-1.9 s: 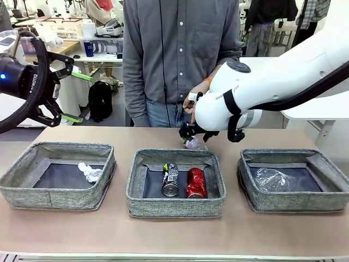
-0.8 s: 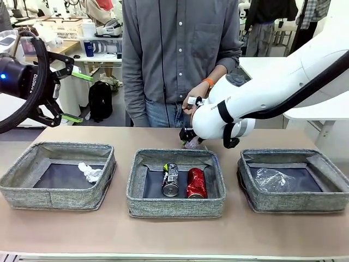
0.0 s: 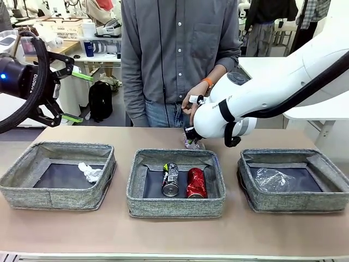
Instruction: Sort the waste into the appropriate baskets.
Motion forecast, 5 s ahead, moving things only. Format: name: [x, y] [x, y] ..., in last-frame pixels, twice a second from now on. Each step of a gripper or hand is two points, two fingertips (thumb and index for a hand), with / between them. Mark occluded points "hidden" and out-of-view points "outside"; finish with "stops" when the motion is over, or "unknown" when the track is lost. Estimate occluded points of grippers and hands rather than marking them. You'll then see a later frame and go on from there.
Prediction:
clear plastic bottle with blue cap: [195, 145] [196, 144] [240, 128] [252, 106] [249, 98] [237, 93] [201, 44] [166, 23] [156, 17] stops
human hand on the right: [185, 111]/[191, 125] [184, 109]/[190, 123] [193, 122]/[198, 131] [198, 130]/[201, 138] [198, 132]/[201, 141] [200, 134]/[203, 142] [204, 134]/[207, 142] [206, 135]/[208, 144] stops
robot's right gripper: [193, 142]/[189, 142] [197, 141]/[193, 141] [239, 125]/[234, 125] [260, 105]/[252, 104] [249, 94]/[242, 94] [235, 87]/[227, 87] [209, 46]/[200, 46] [175, 24]/[165, 23] [168, 18]/[158, 16] stops

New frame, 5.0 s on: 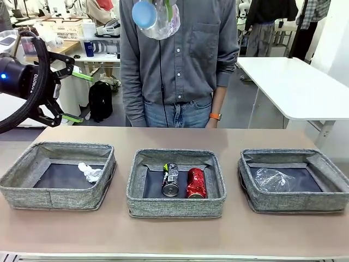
clear plastic bottle with blue cap: [157, 18] [157, 18] [157, 18] [163, 22] [210, 44] [285, 115] [310, 147] [299, 154] [287, 160] [285, 167] [286, 172]
human hand on the right: [207, 134]/[210, 142] [224, 124]/[231, 132] [232, 122]/[248, 133] [234, 124]/[256, 138] [234, 123]/[256, 138] [233, 124]/[255, 138] [232, 124]/[255, 139] [232, 124]/[255, 139] [232, 124]/[255, 139] [230, 125]/[251, 139] [219, 128]/[233, 140]
robot's right gripper: [168, 18]/[158, 17] [168, 18]/[158, 17] [168, 18]/[158, 17] [168, 18]/[158, 17] [220, 46]/[210, 45] [295, 115]/[286, 113] [315, 144]/[307, 141] [292, 143]/[286, 141] [296, 154]/[274, 148] [297, 149]/[275, 142] [301, 148]/[275, 140]

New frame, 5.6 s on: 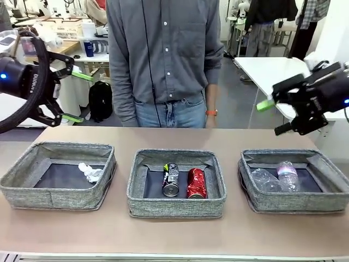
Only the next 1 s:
human hand on the right: [207, 133]/[210, 141] [200, 134]/[203, 142] [200, 135]/[203, 143]
robot's right gripper: [271, 129]/[257, 103] [258, 121]/[252, 86] [263, 120]/[256, 86]

